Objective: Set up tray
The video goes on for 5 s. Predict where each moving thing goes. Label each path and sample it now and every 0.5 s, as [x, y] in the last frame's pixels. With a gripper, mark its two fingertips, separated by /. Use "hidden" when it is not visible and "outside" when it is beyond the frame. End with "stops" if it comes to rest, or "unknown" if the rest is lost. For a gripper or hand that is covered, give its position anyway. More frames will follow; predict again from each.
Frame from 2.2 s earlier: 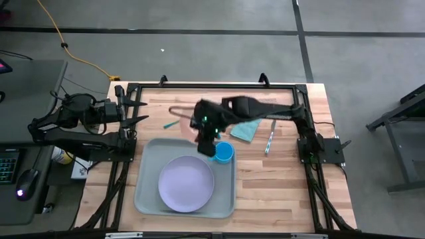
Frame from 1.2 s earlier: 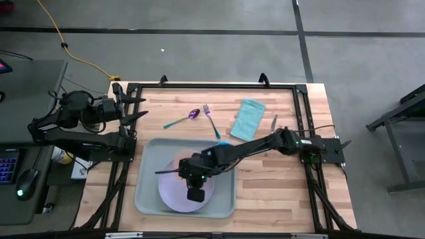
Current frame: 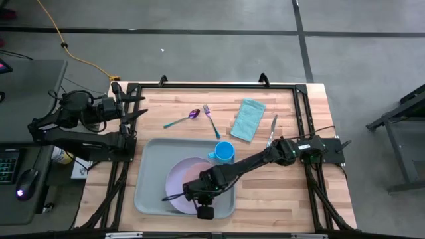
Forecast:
pink bowl: [203, 182] [206, 184] [210, 186] [213, 187] [217, 189] [222, 191] [228, 191] [234, 192] [240, 194] stops
purple plate: [193, 185] [197, 186] [200, 187] [204, 187] [208, 188] [213, 189] [219, 188] [225, 188] [231, 189] stops
grey tray: [185, 178] [185, 178] [185, 178] [185, 178] [186, 178] [191, 180] [197, 178] [203, 178] [209, 180] stops
blue cup: [224, 152] [224, 152] [224, 152] [224, 152] [225, 152] [230, 154] [236, 153] [241, 153] [248, 154] stops
robot's right gripper: [201, 202]/[201, 202] [201, 203]/[201, 203] [208, 209]/[208, 209] [212, 212]/[212, 212] [217, 212]/[217, 212] [223, 214]/[223, 214] [228, 213]/[228, 213] [235, 214]/[235, 214] [243, 218]/[243, 218] [241, 213]/[241, 213] [238, 216]/[238, 216]

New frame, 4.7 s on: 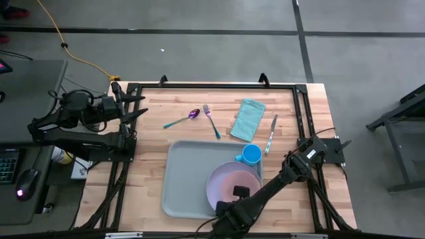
robot's left gripper: [146, 98]/[149, 110] [147, 98]/[149, 110] [147, 98]/[149, 110] [147, 98]/[149, 110] [147, 98]/[149, 110] [148, 101]/[150, 113] [148, 106]/[150, 117] [149, 110]/[150, 121] stops
robot's right gripper: [238, 212]/[238, 212] [239, 215]/[239, 215] [240, 219]/[240, 214] [240, 217]/[241, 208] [233, 182]/[236, 176] [230, 129]/[235, 124] [238, 90]/[243, 86] [260, 66]/[265, 64] [272, 92]/[276, 89] [260, 101]/[262, 98] [257, 98]/[262, 93]

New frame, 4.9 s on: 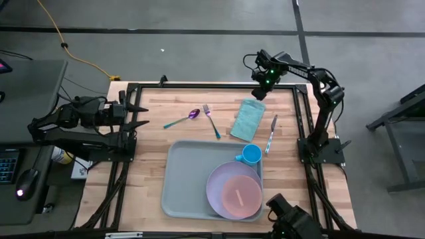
teal napkin: [248, 119] [248, 119] [248, 119] [248, 119] [247, 120] [246, 122] [245, 122] [245, 123] [245, 120] [242, 113] [232, 106]
robot's right gripper: [257, 99]/[262, 94] [257, 99]/[263, 94] [256, 102]/[261, 98] [255, 104]/[260, 101] [251, 107]/[256, 104] [249, 110]/[254, 106] [251, 108]/[252, 107] [252, 108]/[252, 108] [255, 105]/[255, 105] [250, 96]/[250, 96] [243, 94]/[243, 94]

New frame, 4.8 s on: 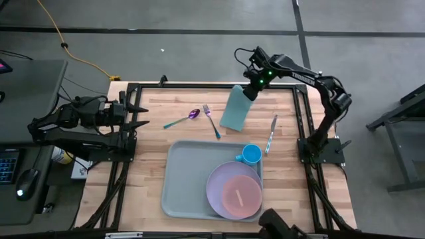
teal napkin: [236, 108] [225, 103] [213, 98] [206, 116] [201, 148] [196, 180] [191, 194] [187, 196] [183, 196] [179, 199] [191, 206]
robot's right gripper: [245, 94]/[245, 94] [238, 89]/[238, 89] [226, 81]/[226, 81] [216, 112]/[216, 112] [199, 147]/[199, 147] [192, 180]/[192, 180] [189, 185]/[189, 185] [187, 190]/[187, 190] [182, 194]/[182, 194] [181, 196]/[181, 196] [188, 200]/[188, 200]

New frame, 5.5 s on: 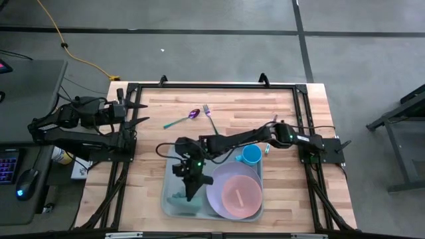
teal napkin: [185, 203] [187, 189] [188, 187] [177, 195] [186, 195] [189, 189] [188, 182] [182, 177] [185, 175] [191, 173] [193, 173]
robot's right gripper: [188, 201]/[188, 201] [180, 175]/[180, 175] [182, 170]/[182, 170] [179, 193]/[179, 193] [181, 187]/[181, 187] [180, 176]/[180, 176] [183, 161]/[183, 161] [184, 167]/[184, 167] [187, 159]/[187, 159] [191, 151]/[190, 147] [187, 150]/[187, 150]

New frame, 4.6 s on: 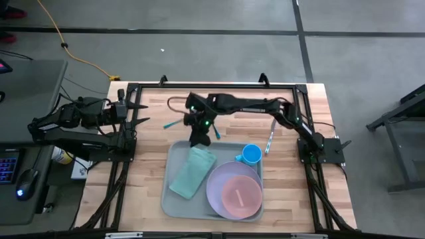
robot's right gripper: [190, 147]/[189, 142] [187, 151]/[187, 150] [192, 162]/[192, 162] [194, 150]/[194, 150] [191, 150]/[193, 147] [192, 152]/[196, 148] [193, 152]/[197, 148] [192, 152]/[196, 147] [192, 154]/[196, 150] [194, 152]/[194, 152] [188, 151]/[188, 151]

